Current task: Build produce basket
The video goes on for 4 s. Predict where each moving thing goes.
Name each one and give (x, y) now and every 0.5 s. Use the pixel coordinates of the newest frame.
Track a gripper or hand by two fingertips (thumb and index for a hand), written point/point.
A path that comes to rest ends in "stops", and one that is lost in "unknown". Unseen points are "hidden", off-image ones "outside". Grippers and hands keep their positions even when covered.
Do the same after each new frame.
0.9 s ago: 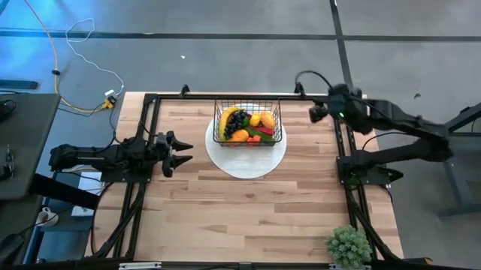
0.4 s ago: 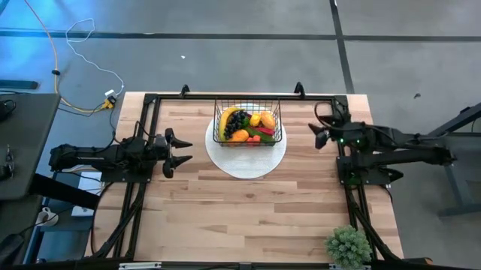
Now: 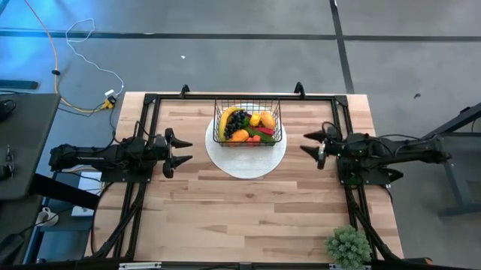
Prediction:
black computer mouse: (10, 246) (10, 246) (10, 246) (10, 246) (10, 246) (10, 246) (10, 246) (3, 254) (1, 256)
human hand: outside outside outside outside outside outside (1, 235)/(16, 234) (0, 249)/(10, 251) (0, 253)/(10, 256)
robot's right gripper: (300, 145)/(303, 136) (299, 161)/(299, 150) stops

